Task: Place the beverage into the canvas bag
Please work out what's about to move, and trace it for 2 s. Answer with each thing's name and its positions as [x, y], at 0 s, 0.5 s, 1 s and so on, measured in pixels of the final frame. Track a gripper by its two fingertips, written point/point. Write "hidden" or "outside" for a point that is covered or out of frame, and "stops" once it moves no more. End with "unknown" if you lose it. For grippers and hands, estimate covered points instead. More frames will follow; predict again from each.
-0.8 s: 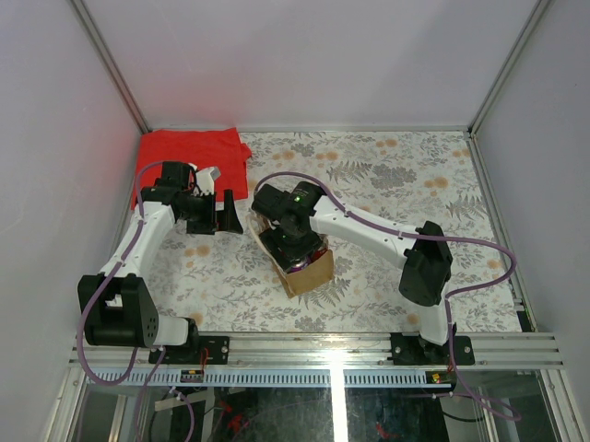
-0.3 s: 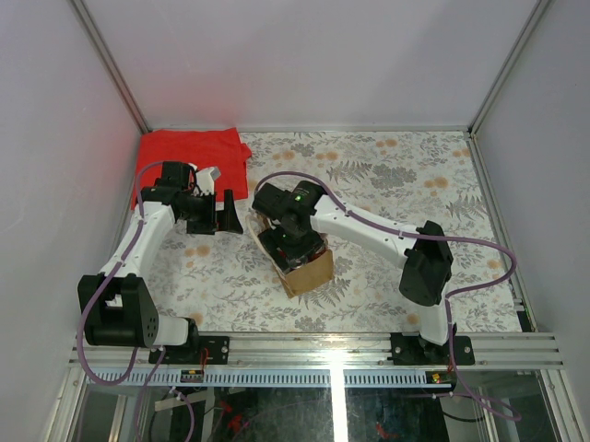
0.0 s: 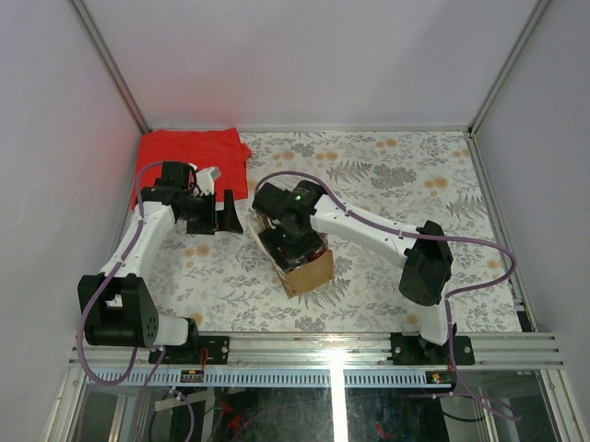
robot's left gripper: [215, 232]/[242, 230] [215, 232]/[242, 230] [215, 232]/[242, 230] [215, 232]/[242, 230] [214, 219]/[241, 218]
robot's right gripper: [287, 271]/[307, 257] [284, 254]/[293, 248] [299, 263]/[299, 263] [299, 267]/[299, 267] [288, 224]/[309, 215]

